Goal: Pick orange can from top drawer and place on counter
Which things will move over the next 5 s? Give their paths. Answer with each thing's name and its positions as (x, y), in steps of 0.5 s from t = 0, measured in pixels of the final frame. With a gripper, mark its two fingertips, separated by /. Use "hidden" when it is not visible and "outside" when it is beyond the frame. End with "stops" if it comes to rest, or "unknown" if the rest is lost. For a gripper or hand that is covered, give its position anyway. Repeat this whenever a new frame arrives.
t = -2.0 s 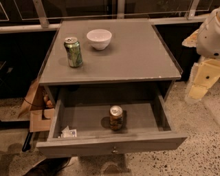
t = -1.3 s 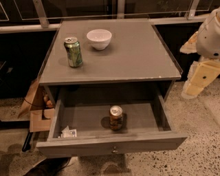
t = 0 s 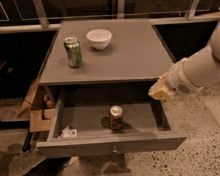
robot gripper: (149, 94)/(150, 90) (137, 104)/(137, 101) (130, 110)/(130, 106) (129, 112)/(130, 108) (128, 113)/(128, 110) (127, 119)/(129, 108) (125, 131)/(134, 98) (121, 130)/(129, 101) (117, 125)/(123, 105) (111, 126)/(118, 105) (109, 125)/(115, 106)

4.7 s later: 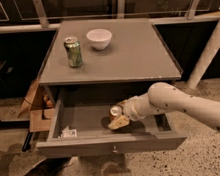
orange soda can: (116, 118) (116, 118) (115, 117) (115, 114) (115, 104) (115, 93) (115, 79) (118, 66) (121, 60) (123, 57) (124, 58)
robot gripper: (109, 127)/(116, 105) (110, 124)/(115, 107) (109, 122)/(114, 107) (108, 119)/(114, 103) (108, 110)/(113, 94) (107, 98)/(113, 82) (107, 84)/(113, 69) (109, 70)/(116, 56) (112, 63)/(119, 50) (114, 59)/(120, 47) (115, 58)/(121, 47)

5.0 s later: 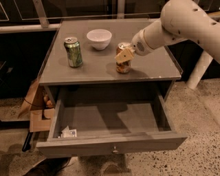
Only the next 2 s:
robot gripper: (115, 58)/(121, 47) (115, 58)/(122, 46) (115, 59)/(122, 46) (115, 61)/(123, 45) (115, 63)/(124, 44)

